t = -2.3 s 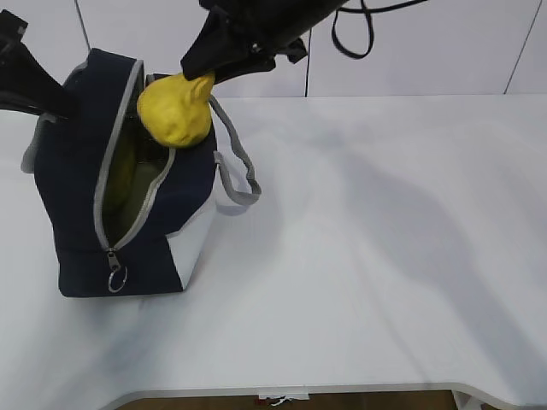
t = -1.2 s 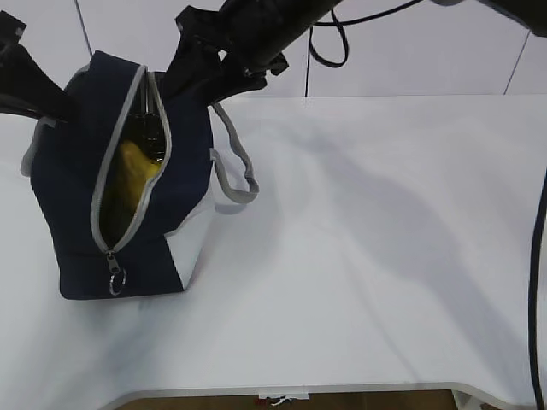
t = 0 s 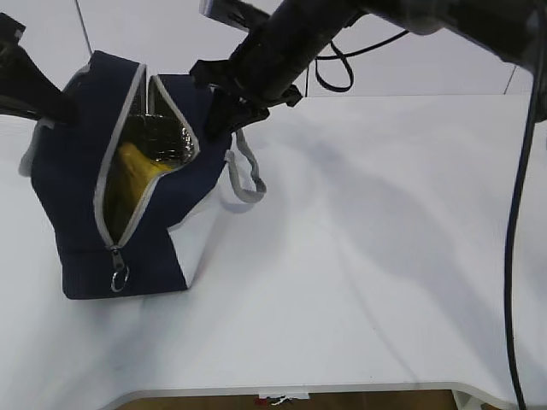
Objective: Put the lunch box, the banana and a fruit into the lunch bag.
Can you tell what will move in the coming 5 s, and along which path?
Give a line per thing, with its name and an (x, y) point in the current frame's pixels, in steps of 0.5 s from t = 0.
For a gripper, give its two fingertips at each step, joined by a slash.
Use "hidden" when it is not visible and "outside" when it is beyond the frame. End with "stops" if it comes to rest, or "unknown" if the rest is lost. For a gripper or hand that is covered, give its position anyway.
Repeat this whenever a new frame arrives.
navy lunch bag with grey handles: (127, 178) (207, 174) (287, 171) (285, 175) stops
robot's left gripper: (74, 119)/(74, 119) (171, 109)/(171, 109) (244, 123)/(244, 122) (246, 106)/(246, 106) (244, 112)/(253, 106) (228, 117)/(242, 108) (205, 141)/(218, 133) (127, 135)/(148, 132) (42, 149)/(64, 152) (14, 127)/(34, 127) (18, 126)/(37, 125)
robot's right gripper: (215, 131)/(216, 131) (306, 90)/(307, 90) (328, 82)/(329, 82) (295, 111)/(296, 111) (284, 114)/(303, 109) (292, 57)/(328, 50) outside (380, 68)/(424, 65) (410, 178)/(449, 159) (394, 158)/(426, 139) (351, 186)/(383, 164)

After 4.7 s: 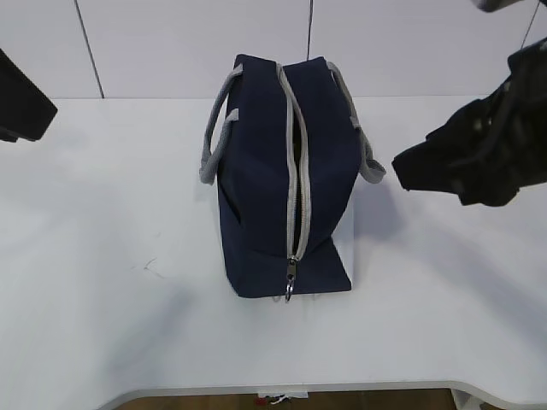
robot's left gripper: (17, 126)/(37, 125) (18, 126)/(37, 125) (12, 127)/(32, 127) outside/(17, 130) (8, 128)/(28, 128) stops
robot's right gripper: (396, 177)/(427, 154) (345, 203)/(377, 183) (368, 251)/(398, 230) (312, 331)/(336, 304) (281, 335)/(305, 313) (276, 315)/(301, 297) (271, 307)/(296, 290) (277, 308)/(295, 296) (283, 305)/(299, 296) (288, 299)/(296, 295) (289, 299)/(290, 299)

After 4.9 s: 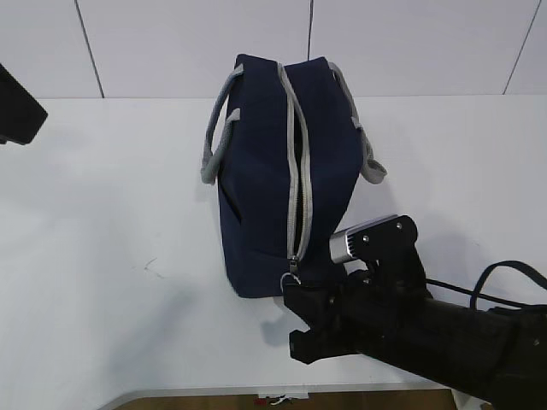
navy lunch bag with grey handles: (287, 177) (290, 175) (290, 175) (278, 170) (266, 166) (253, 161) (253, 161) (252, 161) (240, 171) (229, 180) (217, 189)
robot's left gripper: (7, 128)/(27, 129) (7, 128)/(27, 129) (7, 128)/(27, 129) (21, 139)/(42, 140) (65, 159)/(84, 163) (137, 145)/(161, 151) (185, 141)/(213, 147) (206, 158)/(206, 158) (178, 182)/(178, 182) (156, 201)/(156, 201) (146, 205)/(146, 205)
robot's right gripper: (289, 299)/(290, 299) (289, 286)/(290, 286) (316, 256)/(317, 255) (311, 184)/(312, 183) (277, 88)/(278, 88) (245, 54)/(246, 54) (243, 52)/(244, 52) (242, 49)/(244, 49) (253, 43)/(254, 43) (268, 26)/(269, 26) (294, 57)/(295, 57)

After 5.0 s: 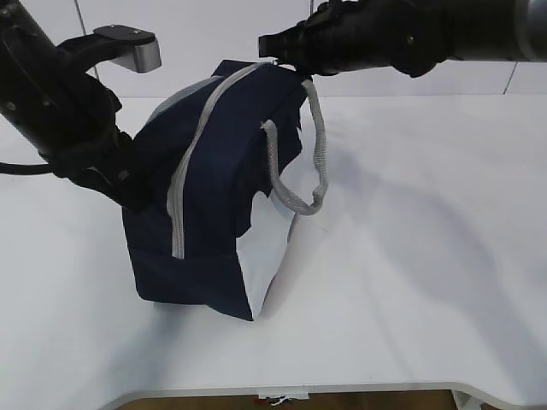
navy lunch bag with grey handles: (216, 190) (214, 191) (211, 191) (210, 191) (209, 191) (206, 185) (203, 188) (200, 190) (199, 185) (197, 180) (195, 180)
robot's left gripper: (146, 205)/(146, 205) (141, 112)/(157, 119) (168, 38)/(197, 48) (208, 60)/(235, 66) (228, 80)/(232, 81) (218, 64)/(219, 64) (214, 76)/(214, 76) (210, 82)/(210, 82) (216, 45)/(216, 45) (221, 63)/(221, 63) (223, 66)/(223, 66)
robot's right gripper: (295, 56)/(296, 56) (296, 52)/(297, 52) (293, 53)/(294, 53) (291, 53)/(292, 54) (288, 53)/(289, 54) (290, 51)/(291, 51) (283, 46)/(284, 46) (280, 61)/(281, 61) (284, 57)/(285, 57) (286, 59)/(287, 59) (290, 78)/(291, 79)

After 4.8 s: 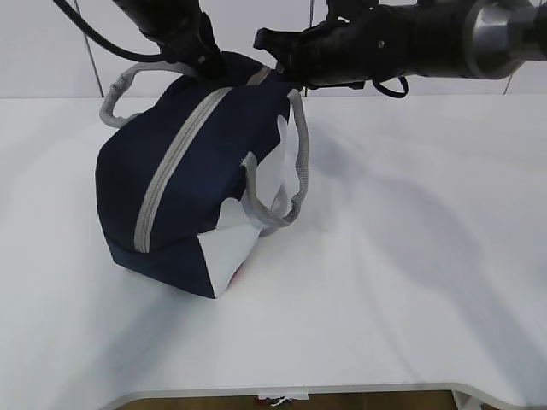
navy lunch bag with grey handles: (197, 178) (194, 183) (192, 189) (191, 193) (192, 193) (191, 195) (191, 195) (191, 195) (183, 191) stops
robot's left gripper: (223, 68)/(223, 69) (220, 59)/(221, 60) (219, 63)/(219, 64) (216, 75)/(216, 76) (219, 75)/(219, 76) (219, 77)/(219, 77) (219, 77)/(219, 77) (219, 73)/(221, 75) (189, 59)/(217, 71) (153, 30)/(188, 41) outside/(95, 4)
robot's right gripper: (289, 72)/(290, 72) (290, 84)/(291, 84) (297, 79)/(298, 79) (294, 92)/(295, 92) (291, 93)/(292, 93) (291, 109)/(292, 109) (278, 90)/(304, 95) (297, 67)/(329, 68) (317, 69)/(350, 66) (324, 26)/(359, 23) outside

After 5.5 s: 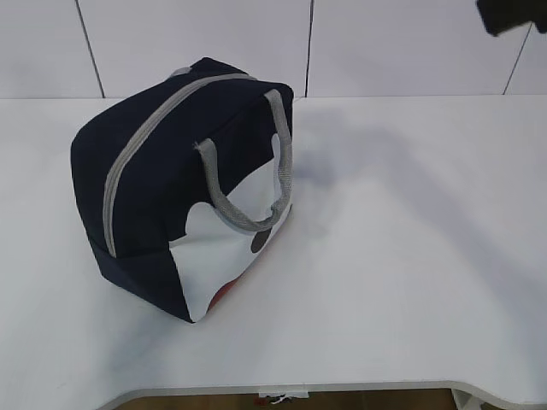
robot's right gripper: (478, 16)/(523, 17) outside outside stops

